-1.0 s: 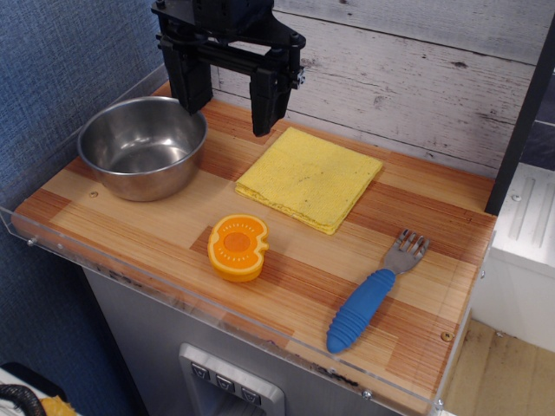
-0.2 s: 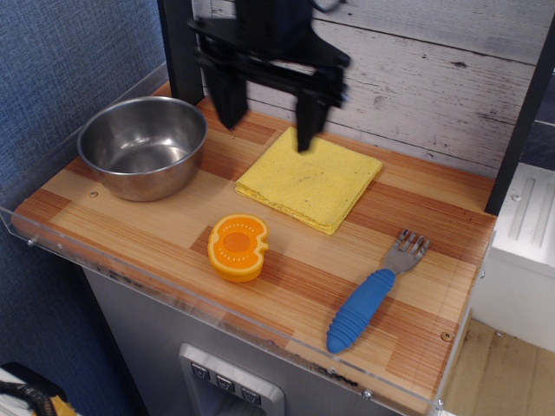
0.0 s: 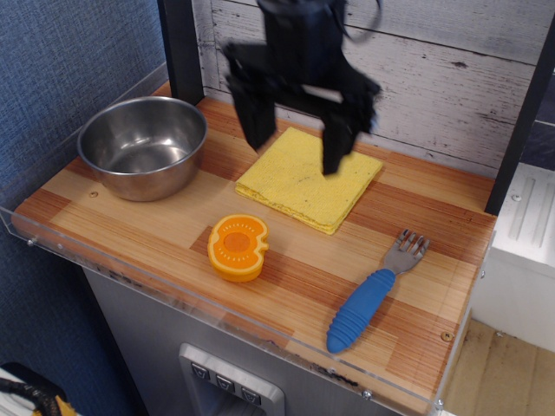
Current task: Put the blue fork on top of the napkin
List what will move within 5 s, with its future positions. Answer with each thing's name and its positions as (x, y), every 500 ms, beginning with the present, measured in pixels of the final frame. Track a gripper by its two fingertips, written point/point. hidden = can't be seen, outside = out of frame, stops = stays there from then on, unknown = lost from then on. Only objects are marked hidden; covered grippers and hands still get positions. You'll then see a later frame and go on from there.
blue-handled fork: (376, 290) (376, 290) (376, 290) (382, 294) (390, 297) (360, 217) (330, 136) (283, 148) (270, 166) (285, 162) (294, 159)
black robot gripper: (257, 148)/(329, 174) (323, 238)/(395, 269) (359, 277)/(428, 310) (364, 289)/(423, 319) (381, 292)/(410, 309) (352, 212)/(381, 226) (323, 133)/(351, 142) (276, 146)/(303, 154) (261, 164)/(289, 170) (277, 161)/(303, 165) (285, 157)/(311, 161)

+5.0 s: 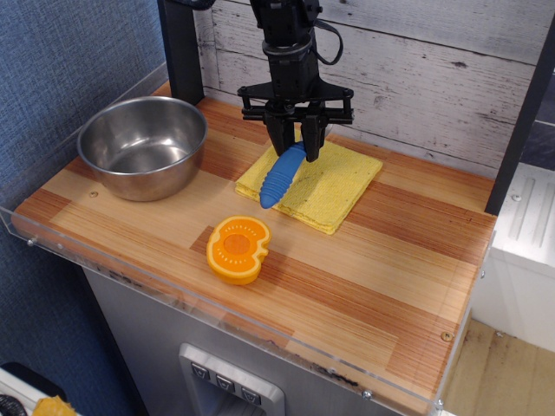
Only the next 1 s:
blue-handled fork: (294, 159) (294, 172) (294, 174)
black robot gripper: (285, 157)/(311, 161) (277, 159)/(322, 163) (281, 115)/(343, 129)

